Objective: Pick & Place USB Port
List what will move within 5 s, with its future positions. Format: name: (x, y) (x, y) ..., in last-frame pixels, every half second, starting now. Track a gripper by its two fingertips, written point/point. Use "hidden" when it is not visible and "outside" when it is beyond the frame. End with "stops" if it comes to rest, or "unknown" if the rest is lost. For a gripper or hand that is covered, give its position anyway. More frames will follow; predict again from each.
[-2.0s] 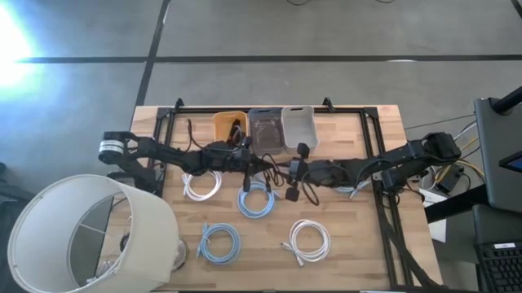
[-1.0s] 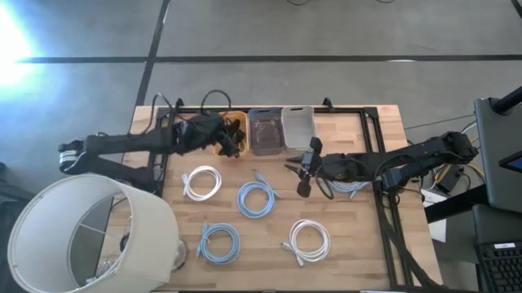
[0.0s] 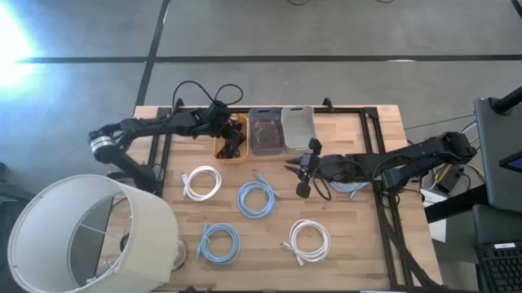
coiled blue cable: (256, 198) (256, 198) (256, 198) (256, 198) (256, 198) (256, 198) (257, 198) (259, 200) (262, 201) (265, 186) (270, 146)
robot's left gripper: (230, 128)/(231, 128) (227, 130)/(231, 133) (223, 128)/(229, 132) (224, 131)/(230, 136) (224, 128)/(229, 133) (234, 152)/(236, 161) (233, 159)/(235, 167) stops
robot's right gripper: (285, 165)/(286, 162) (285, 166)/(286, 162) (285, 165)/(286, 162) (285, 165)/(286, 162) (286, 171)/(287, 167) (277, 183)/(279, 177) (264, 189)/(267, 183) (264, 192)/(267, 186) (266, 190)/(267, 187) (269, 173)/(270, 171) (281, 134)/(282, 131)

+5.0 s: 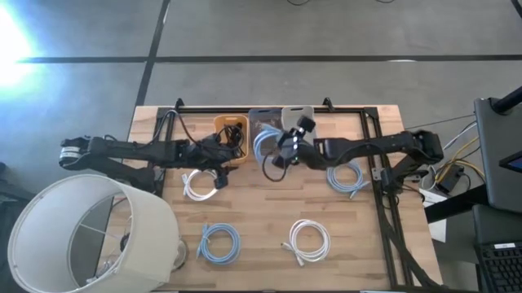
coiled blue cable: (270, 146) (264, 136) stops
robot's right gripper: (281, 134)/(282, 131) (271, 119)/(273, 117) (270, 119)/(272, 117) (265, 125)/(268, 120) (265, 124)/(268, 119) (270, 126)/(273, 121) (285, 143)/(288, 137) (303, 163)/(307, 157) (323, 175)/(328, 170) (336, 184)/(341, 180) (334, 186)/(339, 183)

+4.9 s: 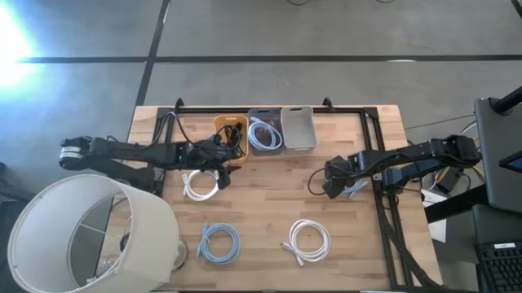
coiled blue cable: (346, 177) (345, 177) (345, 178) (339, 176) (325, 169) (309, 162) (290, 144) (276, 133) (263, 130) stops
robot's right gripper: (335, 187)/(340, 183) (332, 188)/(337, 184) (329, 190)/(334, 186) (327, 187)/(330, 184) (320, 184)/(320, 184) (305, 174)/(305, 174) (290, 156)/(290, 156) (276, 146)/(276, 146) (261, 140)/(261, 140) (255, 137)/(255, 137) (260, 135)/(260, 134)

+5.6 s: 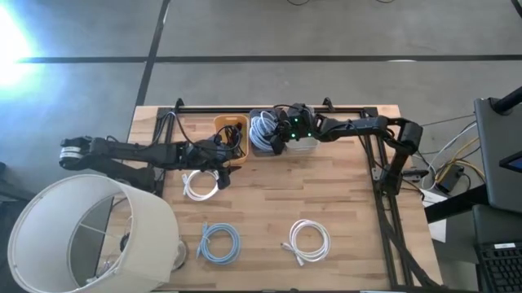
coiled blue cable: (219, 243) (219, 243) (219, 243) (219, 243) (219, 243) (219, 243) (219, 243) (219, 243) (221, 241) (231, 228) (248, 204)
robot's left gripper: (239, 157)/(241, 165) (239, 157)/(241, 165) (239, 157)/(241, 165) (239, 157)/(241, 165) (239, 159)/(241, 168) (240, 184)/(239, 194) (234, 212)/(232, 221) (225, 223)/(224, 231) (228, 220)/(227, 228) (236, 209)/(236, 210) (247, 186)/(248, 188)
robot's right gripper: (263, 137)/(263, 137) (262, 136)/(262, 135) (262, 137)/(263, 134) (262, 139)/(264, 134) (270, 142)/(272, 136) (276, 165)/(277, 158) (276, 175)/(276, 167) (276, 175)/(276, 168) (277, 176)/(278, 170) (275, 175)/(275, 168) (273, 181)/(273, 173)

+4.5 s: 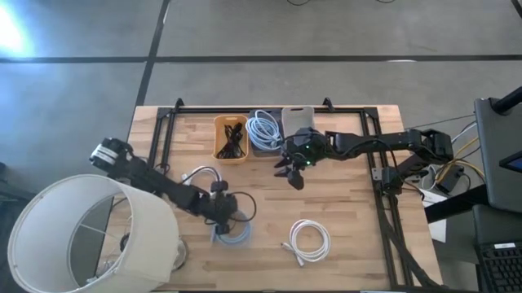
coiled blue cable: (231, 228) (248, 204) (258, 189) (267, 181) (268, 178) (268, 175) (270, 173) (277, 168) (286, 141) (271, 125) (266, 127)
robot's left gripper: (236, 209)/(236, 210) (247, 186)/(248, 188) (255, 172)/(256, 173) (262, 166)/(262, 167) (263, 166)/(263, 167) (263, 166)/(264, 167) (262, 164)/(265, 170) (261, 162)/(265, 172) (261, 162)/(265, 171) (262, 166)/(265, 175) (260, 167)/(263, 176)
robot's right gripper: (275, 175)/(275, 168) (273, 181)/(273, 173) (272, 178)/(273, 171) (272, 174)/(273, 166) (274, 171)/(275, 167) (275, 167)/(276, 166) (276, 166)/(276, 165) (286, 162)/(286, 161) (296, 135)/(297, 135) (281, 119)/(281, 118) (275, 121)/(276, 120)

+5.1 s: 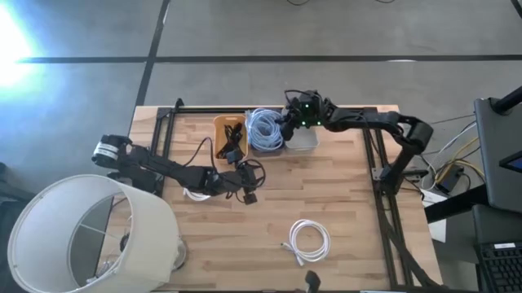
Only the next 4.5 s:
robot's right gripper: (275, 122)/(275, 121) (274, 122)/(274, 122) (274, 122)/(274, 121) (273, 118)/(273, 117) (269, 118)/(272, 114) (270, 121)/(274, 115) (278, 120)/(282, 112) (294, 188)/(294, 179) (303, 222)/(302, 213) (307, 231)/(306, 223)

